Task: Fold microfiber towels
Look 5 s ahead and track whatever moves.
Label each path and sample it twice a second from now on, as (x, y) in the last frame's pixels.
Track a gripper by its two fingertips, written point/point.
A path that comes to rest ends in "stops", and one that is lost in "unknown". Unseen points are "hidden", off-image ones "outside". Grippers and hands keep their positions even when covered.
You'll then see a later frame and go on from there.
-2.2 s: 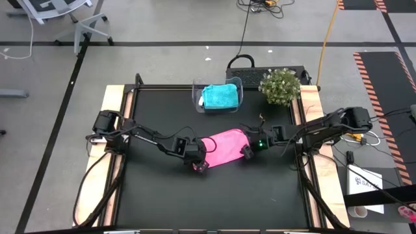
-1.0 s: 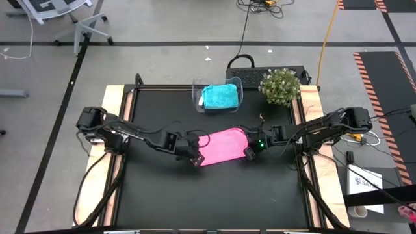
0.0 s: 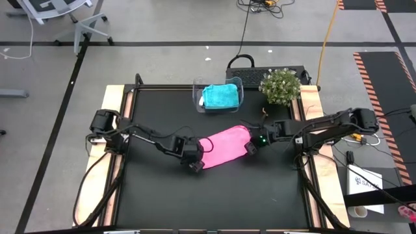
pink microfiber towel: (222, 147) (216, 150) (211, 153) stops
left gripper: (198, 159)/(198, 155) (199, 156)/(200, 153) (198, 156)/(199, 153) (197, 157)/(198, 154) (196, 156)/(198, 153) (196, 156)/(197, 152) (196, 155)/(197, 152) (197, 154)/(198, 151) (198, 155)/(199, 150) (200, 157)/(201, 149) (202, 160)/(203, 148)
right gripper: (248, 142)/(247, 138) (229, 144)/(229, 140) (214, 157)/(214, 153) (214, 155)/(214, 152) (218, 155)/(218, 151) (222, 155)/(221, 149) (221, 155)/(220, 149) (217, 154)/(216, 150) (216, 153)/(215, 149) (221, 151)/(220, 146) (227, 149)/(225, 143)

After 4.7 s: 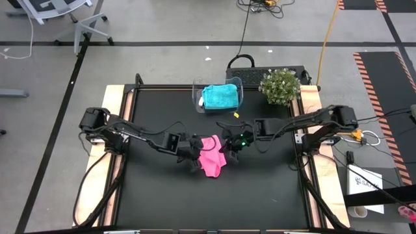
left gripper: (201, 158)/(202, 148) (203, 162)/(204, 148) (205, 166)/(208, 150) (208, 162)/(211, 148) (210, 153)/(210, 148) (209, 151)/(210, 148) (210, 146)/(211, 143) (211, 143)/(211, 139) (206, 156)/(208, 147) (204, 168)/(207, 155) (206, 168)/(210, 157)
right gripper: (223, 150)/(222, 145) (228, 148)/(226, 143) (229, 148)/(227, 143) (229, 148)/(228, 143) (229, 148)/(228, 143) (229, 148)/(228, 143) (230, 151)/(228, 145) (231, 155)/(229, 148) (229, 155)/(228, 145) (224, 150)/(222, 138) (221, 147)/(219, 138)

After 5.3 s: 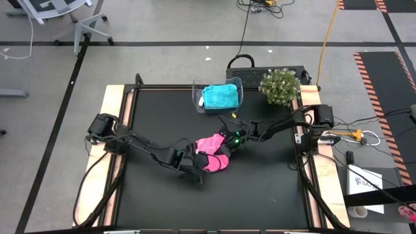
pink microfiber towel: (213, 153) (213, 151) (224, 147) (228, 147) stops
left gripper: (208, 168)/(211, 159) (205, 167)/(207, 164) (205, 167)/(206, 164) (205, 167)/(206, 164) (206, 163)/(207, 160) (207, 160)/(207, 157) (207, 159)/(208, 155) (208, 157)/(209, 153) (207, 159)/(207, 155) stops
right gripper: (221, 144)/(219, 138) (229, 142)/(228, 139) (250, 138)/(249, 135) (259, 140)/(256, 135) (247, 138)/(245, 130) (238, 135)/(235, 126) (237, 133)/(235, 127) (237, 131)/(235, 128) (246, 134)/(245, 130) (255, 136)/(254, 132) (258, 139)/(256, 131)

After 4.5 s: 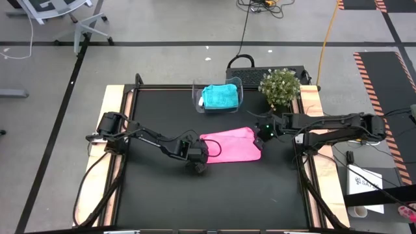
left gripper: (205, 160)/(206, 157) (205, 160)/(206, 157) (205, 160)/(206, 157) (204, 160)/(205, 156) (203, 154)/(202, 148) (202, 138)/(198, 131) stops

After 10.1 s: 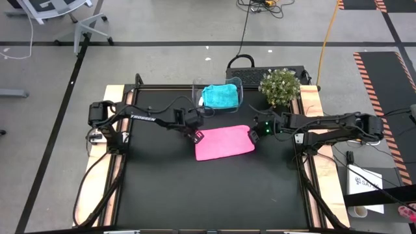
left gripper: (197, 134)/(195, 131) (198, 141)/(197, 137) (200, 147)/(199, 144) (202, 154)/(202, 151) stops
right gripper: (251, 134)/(249, 129) (250, 138)/(248, 133) (248, 143)/(247, 136) (247, 147)/(246, 140) (255, 151)/(253, 142) (254, 143)/(251, 133) (250, 141)/(248, 131) (248, 138)/(246, 131) (249, 136)/(248, 133) (251, 134)/(250, 130) (251, 129)/(250, 126)

